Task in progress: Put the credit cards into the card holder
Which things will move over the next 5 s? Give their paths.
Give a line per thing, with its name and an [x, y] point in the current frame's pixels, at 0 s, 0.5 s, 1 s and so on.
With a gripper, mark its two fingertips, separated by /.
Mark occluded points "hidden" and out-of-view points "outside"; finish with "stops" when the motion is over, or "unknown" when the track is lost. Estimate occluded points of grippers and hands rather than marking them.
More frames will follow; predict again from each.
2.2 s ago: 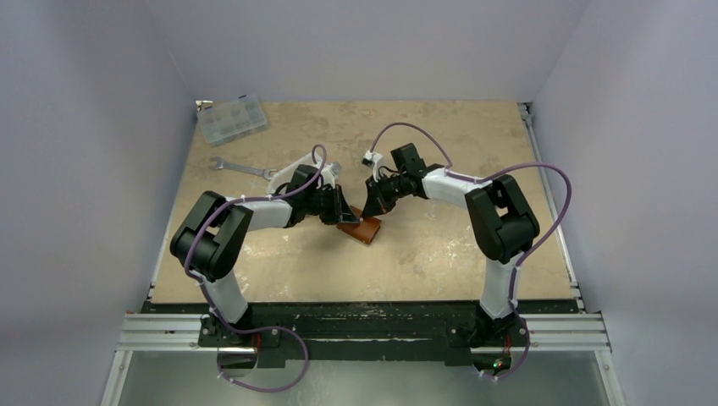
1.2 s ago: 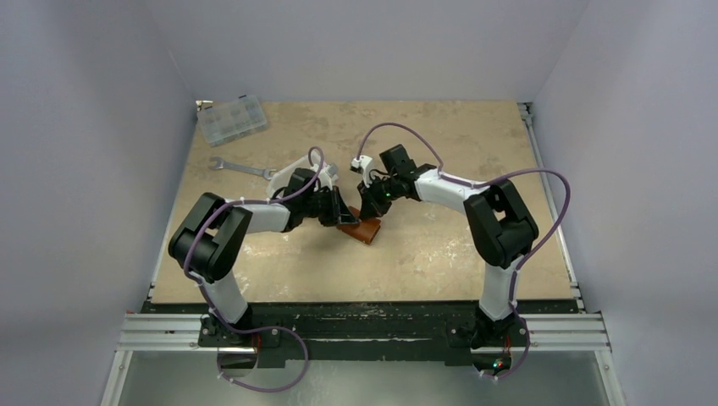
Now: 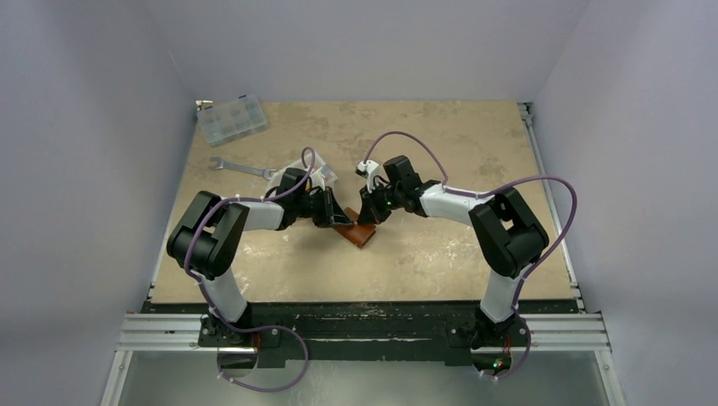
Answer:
brown leather card holder: [355, 228] [355, 228] [353, 229] [352, 229] [350, 229] [349, 230] hidden hidden hidden [317, 244] [314, 247]
robot's left gripper: [350, 223]/[351, 222] [350, 223]/[351, 222] [348, 223]/[348, 223] [348, 223]/[348, 223] [347, 223]/[348, 223] [341, 225]/[341, 224] [323, 234]/[325, 233] [295, 236]/[296, 235] [285, 222]/[286, 221] [292, 225]/[293, 223] [304, 235]/[305, 234]
robot's right gripper: [358, 223]/[359, 223] [357, 223]/[357, 222] [354, 224]/[355, 224] [353, 226]/[354, 226] [353, 228]/[353, 228] [348, 232]/[348, 232] [338, 234]/[338, 234] [338, 234]/[338, 234] [335, 238]/[335, 237] [320, 251]/[324, 245] [314, 257]/[319, 248]

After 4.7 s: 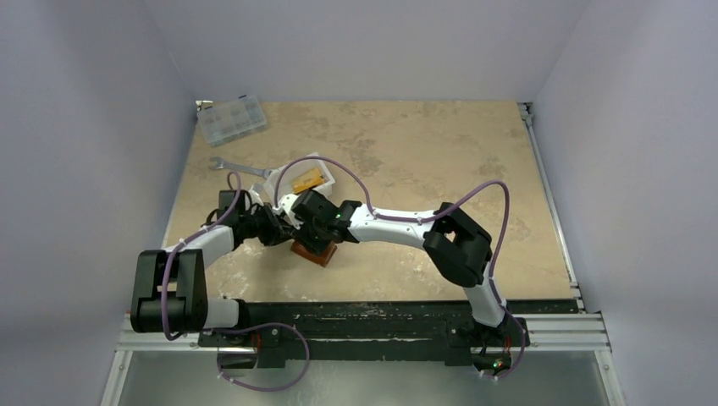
robot's right gripper: [313, 258]/[319, 248] [315, 253]/[319, 248] [313, 257]/[320, 247] [312, 259]/[320, 250] [311, 260]/[317, 251] [319, 266]/[329, 252] [326, 233]/[333, 225] [317, 236]/[323, 228] [317, 235]/[322, 229] stops

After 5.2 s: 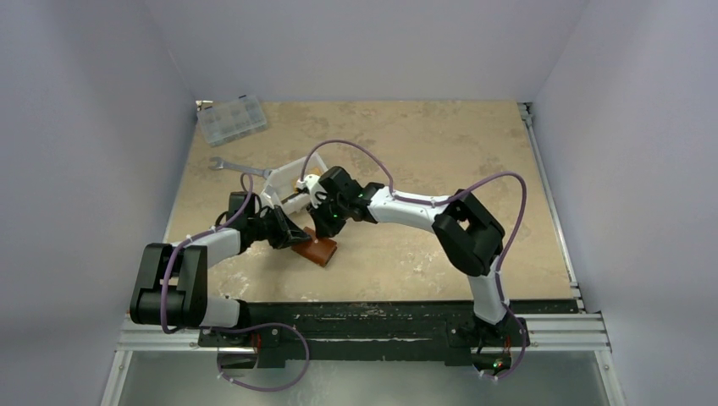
robot's right gripper: [319, 235]/[319, 234] [323, 233]/[323, 232] [320, 235]/[320, 235] [318, 239]/[319, 238] [317, 240]/[317, 239] [316, 242]/[316, 242] [315, 244]/[315, 243] [315, 248]/[316, 247] stops

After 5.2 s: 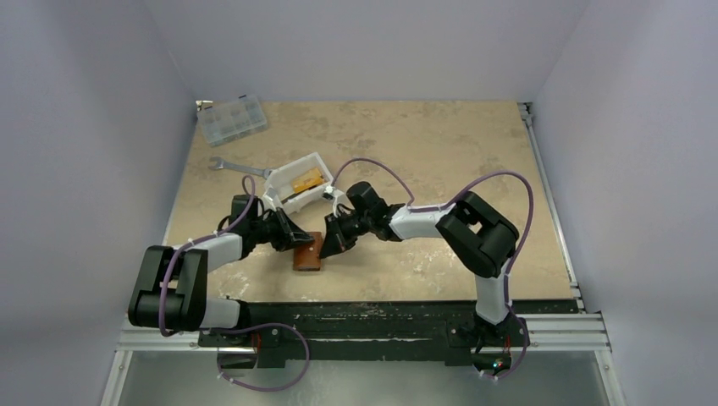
brown leather card holder: [307, 251] [311, 251] [315, 251] [320, 250] stops
robot's left gripper: [311, 239]/[312, 238] [301, 232]/[307, 227] [297, 250]/[303, 244] [306, 254]/[312, 249] stops
robot's right gripper: [320, 257]/[321, 257] [328, 255]/[328, 255] [329, 242]/[329, 242] [330, 239]/[331, 239] [328, 242]/[329, 242] [327, 244]/[328, 244] [326, 246]/[327, 246] [325, 245]/[326, 245] [323, 248]/[324, 247] [324, 251]/[324, 251] [320, 252]/[324, 248]

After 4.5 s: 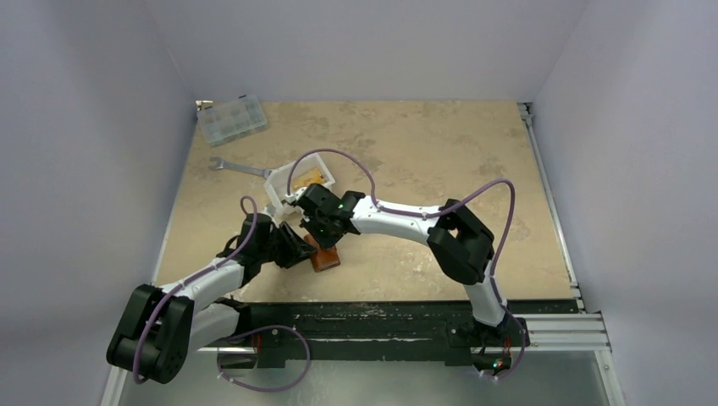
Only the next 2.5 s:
brown leather card holder: [323, 249] [325, 249] [360, 246] [451, 239] [475, 237] [475, 237]
robot's left gripper: [311, 254]/[316, 249] [310, 254]/[317, 248] [332, 252]/[340, 248] [448, 235]/[455, 234] [405, 190]/[423, 189] [302, 114]/[335, 129]
robot's right gripper: [324, 252]/[325, 251] [319, 252]/[325, 247] [370, 195]/[386, 189] [431, 185]/[457, 183] [481, 166]/[519, 171] [566, 151]/[611, 160]

